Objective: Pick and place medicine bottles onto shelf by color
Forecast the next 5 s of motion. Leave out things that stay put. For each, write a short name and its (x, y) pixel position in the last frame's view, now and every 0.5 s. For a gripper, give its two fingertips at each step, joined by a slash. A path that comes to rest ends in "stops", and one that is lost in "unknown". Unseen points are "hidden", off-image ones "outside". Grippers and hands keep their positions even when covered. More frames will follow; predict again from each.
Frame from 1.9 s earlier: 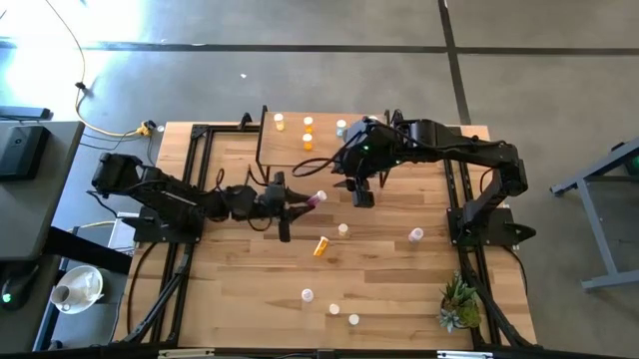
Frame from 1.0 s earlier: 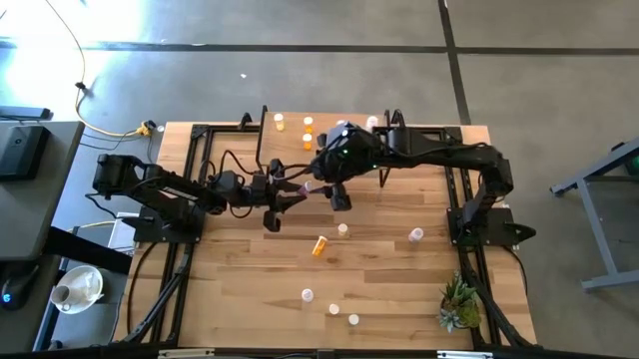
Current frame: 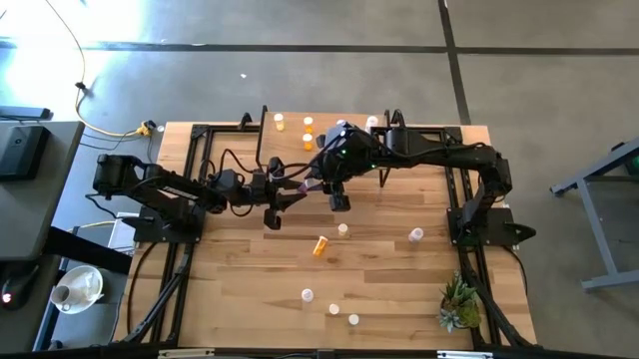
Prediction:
purple medicine bottle: (307, 186) (308, 186) (313, 181) hidden hidden (342, 130) (340, 138) (338, 142) stops
robot's left gripper: (307, 185)/(307, 192) (308, 185)/(308, 193) (308, 180)/(309, 195) (305, 174)/(308, 190) (298, 172)/(300, 188) stops
robot's right gripper: (309, 191)/(308, 183) (309, 191)/(308, 183) (313, 187)/(312, 180) (327, 156)/(328, 149) (341, 136)/(344, 130) (341, 138)/(344, 133) (339, 146)/(342, 140) (338, 147)/(341, 141) (337, 147)/(340, 139) (338, 145)/(342, 136) (343, 143)/(346, 134)

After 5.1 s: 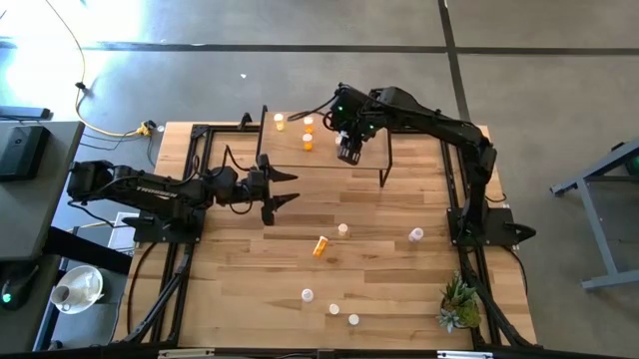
white medicine bottle: (415, 235) (415, 235) (415, 235) (415, 235) (415, 235) (415, 235) hidden hidden hidden (384, 204) (380, 147)
robot's right gripper: (345, 146)/(348, 137) (353, 169)/(355, 159) (375, 185)/(379, 175) (401, 200)/(407, 192) (413, 217)/(423, 209) (413, 234)/(425, 224) (412, 238)/(425, 229) (414, 236)/(421, 231) (404, 238)/(410, 234) (381, 210)/(386, 205) (385, 145)/(390, 140)

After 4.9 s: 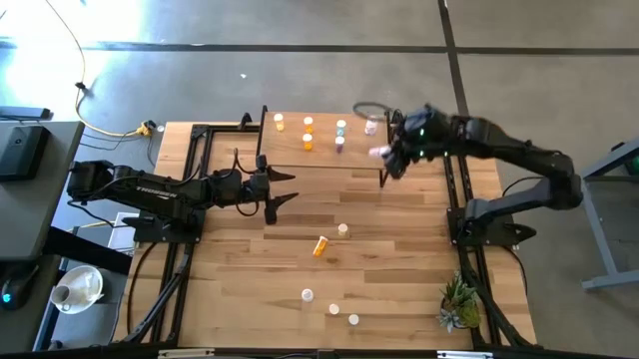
white medicine bottle: (380, 152) (380, 129) (373, 131) (372, 137) (371, 142) (371, 143) (371, 143) (371, 143) (371, 143) (371, 143) hidden
robot's right gripper: (382, 156)/(387, 151) (388, 132)/(394, 126) (377, 143)/(382, 138) (369, 147)/(374, 141) (369, 148)/(374, 142) (370, 149)/(374, 143) (370, 148)/(375, 141) (368, 149)/(375, 139) (370, 147)/(377, 137) (370, 146)/(377, 136) (366, 143)/(373, 132)

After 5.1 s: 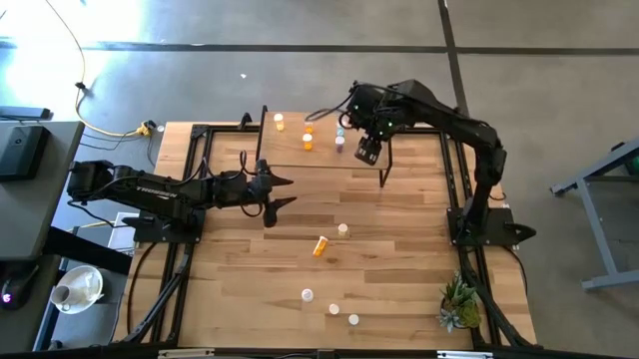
pale yellow medicine bottle: (342, 230) (342, 230) (342, 230) (342, 230) (342, 230) (342, 230) (342, 230) (342, 230) (342, 230) (335, 227) (316, 217)
robot's left gripper: (293, 183)/(296, 198) (296, 192)/(296, 207) (296, 192)/(296, 207) (296, 192)/(296, 207) (295, 190)/(297, 205) (295, 189)/(297, 204) (296, 187)/(298, 202) (297, 185)/(299, 201) (297, 185)/(299, 201) (297, 189)/(298, 205) (292, 197)/(292, 212)
robot's right gripper: (366, 148)/(372, 137) (365, 181)/(369, 168) (369, 208)/(373, 196) (363, 227)/(367, 215) (356, 237)/(361, 226) (355, 231)/(360, 221) (347, 236)/(352, 225) (336, 238)/(341, 227) (338, 235)/(343, 227) (336, 234)/(338, 230) (312, 222)/(315, 217)

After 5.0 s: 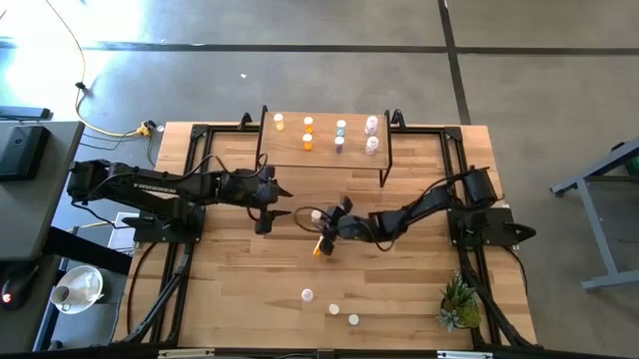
pale yellow medicine bottle: (316, 217) (303, 209) (299, 205) (298, 203) (298, 203) (298, 203) (298, 203) (299, 202) (294, 188) (279, 152) (277, 144)
robot's left gripper: (292, 197)/(292, 212) (292, 194)/(292, 209) (297, 192)/(297, 208) (301, 193)/(301, 208) (301, 196)/(301, 207) (300, 198)/(300, 206) (300, 198)/(300, 205) (300, 198)/(300, 205) (295, 182)/(296, 189) (280, 146)/(283, 152) (275, 133)/(278, 139)
robot's right gripper: (312, 222)/(315, 217) (298, 214)/(300, 209) (297, 211)/(299, 206) (295, 210)/(297, 205) (295, 210)/(297, 205) (294, 210)/(296, 204) (294, 210)/(296, 204) (294, 212)/(298, 202) (302, 205)/(307, 193) (307, 201)/(311, 188) (308, 195)/(314, 182)

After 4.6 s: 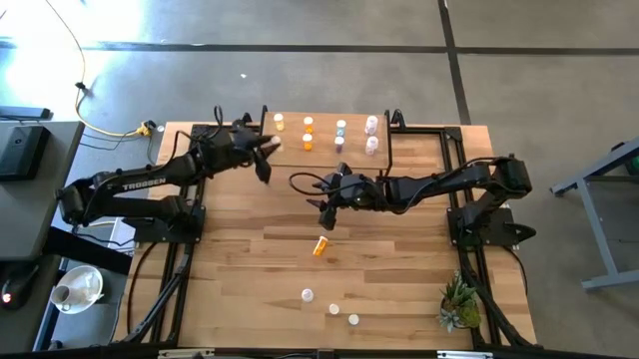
robot's left gripper: (277, 139)/(280, 144) (275, 134)/(279, 140) (276, 136)/(280, 141) (276, 136)/(280, 141) (275, 134)/(281, 142) (273, 131)/(280, 140) (270, 134)/(276, 143) (272, 163)/(274, 173) (275, 195)/(275, 206) (276, 217)/(274, 227) (276, 209)/(276, 220)
robot's right gripper: (307, 199)/(312, 186) (308, 195)/(314, 182) (308, 195)/(314, 182) (308, 195)/(314, 182) (308, 195)/(314, 182) (309, 196)/(314, 183) (312, 197)/(318, 185) (330, 210)/(335, 197) (341, 226)/(348, 215) (340, 255)/(344, 242) (320, 272)/(320, 257)

